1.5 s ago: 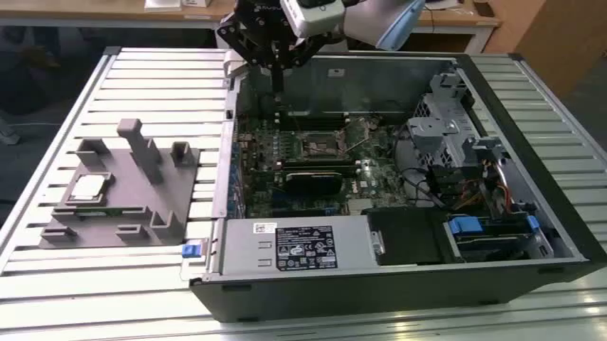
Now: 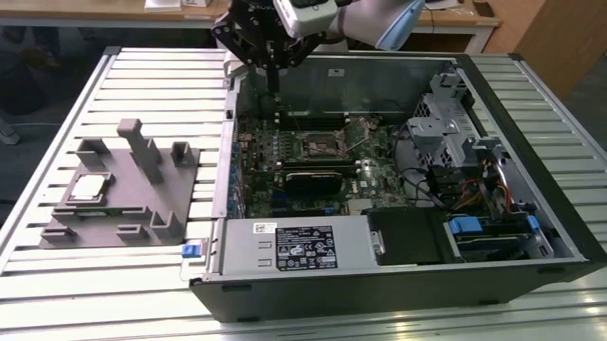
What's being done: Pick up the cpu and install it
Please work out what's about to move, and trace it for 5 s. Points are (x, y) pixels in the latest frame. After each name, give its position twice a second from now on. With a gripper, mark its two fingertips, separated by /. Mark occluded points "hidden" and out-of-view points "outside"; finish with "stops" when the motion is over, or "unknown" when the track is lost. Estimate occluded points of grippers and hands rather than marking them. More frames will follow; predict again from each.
gripper: (275, 95)/(275, 95) (273, 95)/(273, 95) (271, 95)/(271, 95) (270, 95)/(269, 95) (268, 95)/(268, 95) (267, 95)/(266, 95) (265, 95)/(265, 95) (263, 95)/(263, 95) (261, 95)/(260, 95) stops

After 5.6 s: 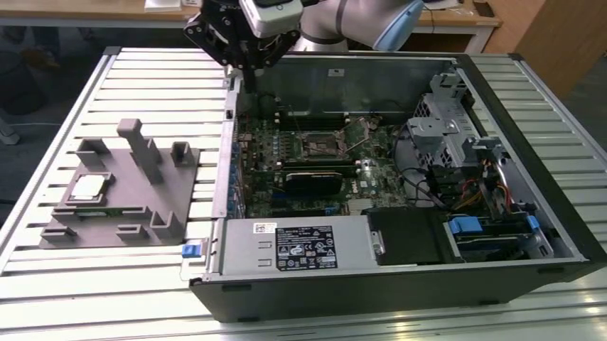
gripper: (254, 95)/(253, 95) (251, 95)/(251, 95) (249, 95)/(249, 95) (248, 95)/(247, 95) (245, 95)/(245, 95) (243, 95)/(243, 95) (241, 95)/(241, 95) (239, 95)/(238, 95) (237, 95)/(236, 95) stops

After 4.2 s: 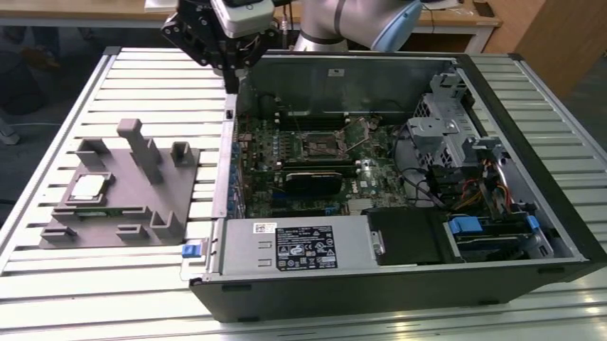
gripper: (236, 95)/(236, 95) (234, 95)/(233, 95) (231, 96)/(231, 95) (229, 96)/(229, 96) (227, 96)/(226, 96) (225, 96)/(224, 96) (222, 96)/(222, 96) (220, 96)/(220, 96) (218, 96)/(217, 96) stops

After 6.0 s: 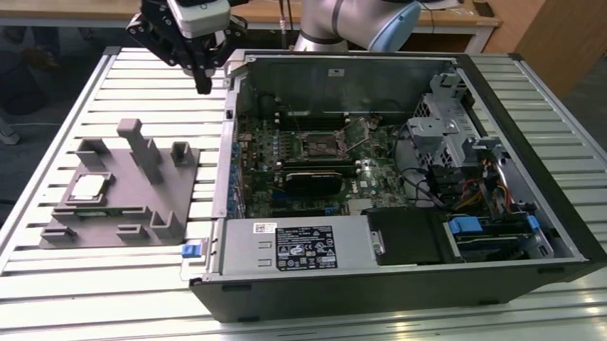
gripper: (209, 96)/(208, 96) (206, 96)/(206, 96) (203, 96)/(203, 96) (201, 96)/(200, 96) (197, 96)/(197, 96) (194, 96)/(194, 96) (191, 96)/(191, 96) (188, 96)/(187, 96) (185, 96)/(185, 96) (182, 96)/(182, 96) (179, 96)/(179, 96)

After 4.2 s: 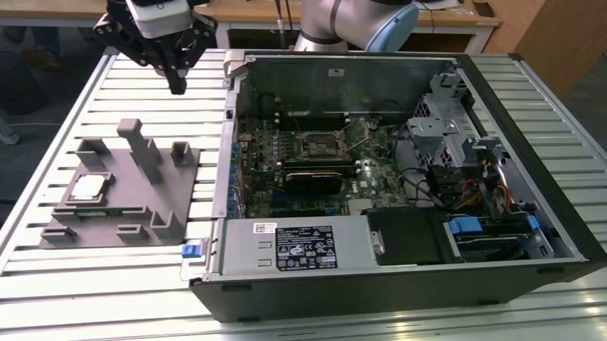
gripper: (184, 96)/(183, 96) (181, 96)/(180, 96) (178, 96)/(178, 96) (175, 96)/(175, 96) (173, 96)/(172, 96) (169, 97)/(169, 97) (166, 97)/(165, 97) (162, 97)/(162, 97) (160, 97)/(159, 97) stops

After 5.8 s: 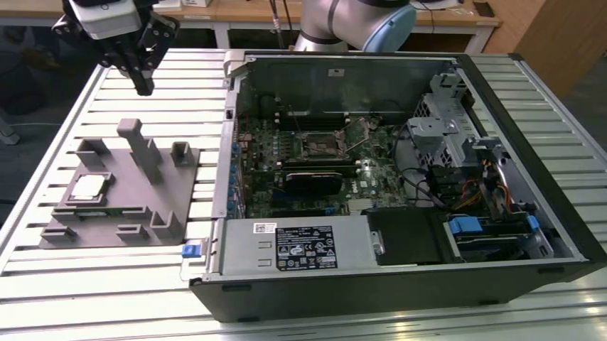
gripper: (152, 97)/(151, 97) (145, 97)/(145, 97) (140, 98)/(140, 98) (136, 98)/(135, 98) (131, 98)/(131, 98) (127, 98)/(127, 98) (123, 98)/(122, 98) (115, 99)/(114, 99) (104, 101)/(104, 101) (89, 101)/(89, 101) (76, 101)/(76, 101)

